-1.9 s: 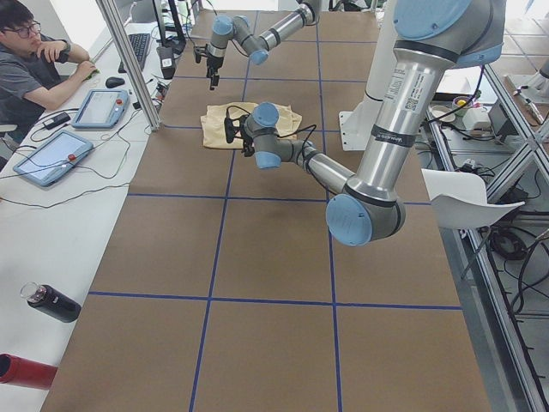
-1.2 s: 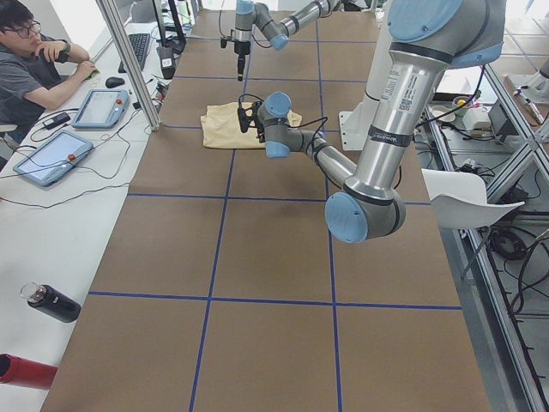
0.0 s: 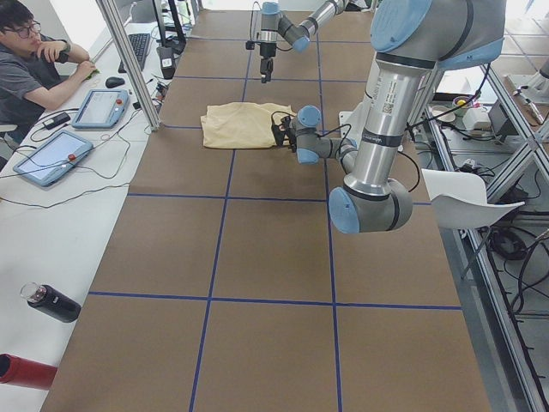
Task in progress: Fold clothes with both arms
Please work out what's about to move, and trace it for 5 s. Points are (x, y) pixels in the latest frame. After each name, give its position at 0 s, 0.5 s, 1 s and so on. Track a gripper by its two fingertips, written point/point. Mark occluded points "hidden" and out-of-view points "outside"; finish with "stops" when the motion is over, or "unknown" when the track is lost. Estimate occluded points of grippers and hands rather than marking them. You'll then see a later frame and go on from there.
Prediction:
robot's left gripper: (289, 146)/(282, 128) (288, 146)/(282, 130) (286, 142)/(283, 132) stops
robot's right gripper: (263, 83)/(268, 81) (263, 82)/(268, 81) (264, 82)/(268, 80) (265, 82)/(269, 81) (274, 92)/(279, 90) (284, 109)/(290, 105) (287, 113)/(294, 108) (287, 114)/(294, 107) stops

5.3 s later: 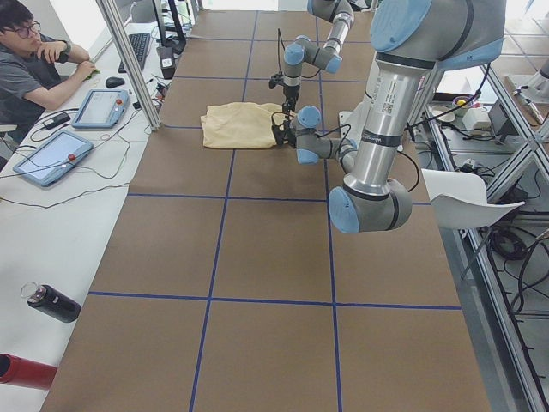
pale yellow shirt: (247, 125) (248, 125) (250, 125) (254, 123) (265, 122) (275, 122) (277, 123) (271, 122) (264, 122) (261, 122) (260, 123)
robot's left gripper: (285, 138)/(285, 138) (285, 139)/(285, 138) (285, 139)/(285, 138) (286, 137)/(286, 136) (303, 132)/(303, 131) (321, 130)/(321, 130) (319, 122)/(318, 121) (294, 114)/(294, 113) (266, 115)/(266, 115) (255, 121)/(255, 121) (250, 124)/(250, 122)
robot's right gripper: (286, 118)/(292, 109) (288, 117)/(292, 111) (289, 115)/(290, 114) (292, 110)/(293, 110) (306, 110)/(306, 109) (319, 104)/(320, 104) (310, 101)/(310, 100) (288, 90)/(288, 90) (266, 87)/(267, 87) (249, 98)/(250, 97) (246, 100)/(247, 99)

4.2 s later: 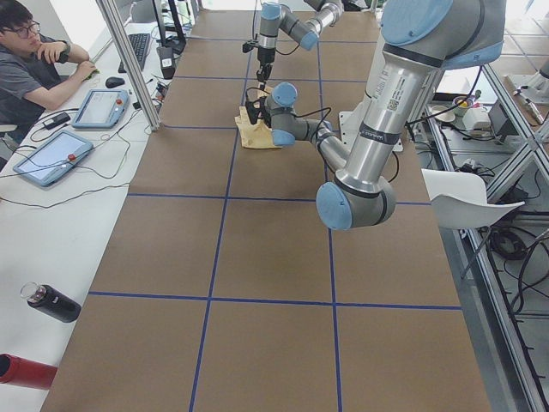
robot's left gripper: (260, 117)/(260, 117) (254, 123)/(254, 122) (250, 127)/(247, 119) (244, 135)/(236, 116) (247, 136)/(239, 117) (251, 138)/(243, 119) (252, 141)/(243, 121) (252, 143)/(243, 123) (252, 144)/(243, 124) (251, 143)/(243, 123) (247, 149)/(242, 128)
robot's right gripper: (260, 90)/(260, 90) (247, 99)/(248, 99) (244, 101)/(247, 99) (237, 97)/(245, 91) (254, 104)/(260, 96) (272, 115)/(273, 104) (269, 123)/(267, 110) (257, 127)/(256, 113) (241, 126)/(241, 113) (228, 118)/(229, 105) (220, 104)/(222, 92)

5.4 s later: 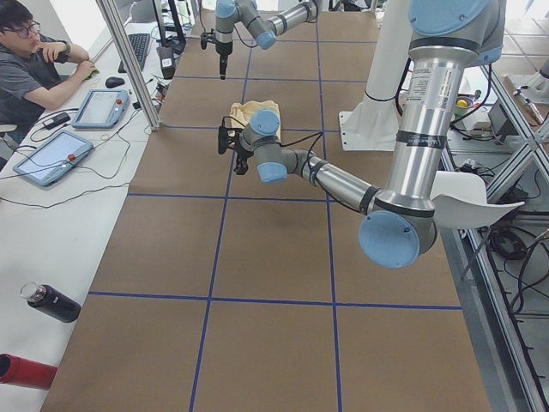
robot's left gripper: (236, 168)/(236, 146) (206, 201)/(214, 180) (184, 241)/(197, 219) (188, 272)/(202, 248) (201, 306)/(219, 281) (225, 299)/(238, 271) (232, 299)/(243, 270) (231, 298)/(242, 269) (231, 298)/(243, 269) (234, 301)/(246, 273) (236, 303)/(247, 274)
robot's right gripper: (222, 80)/(223, 68) (230, 46)/(230, 35) (241, 26)/(240, 16) (252, 18)/(253, 8) (265, 14)/(266, 6) (276, 14)/(278, 8) (279, 8)/(281, 2) (282, 4)/outside (282, 8)/(283, 2) stops

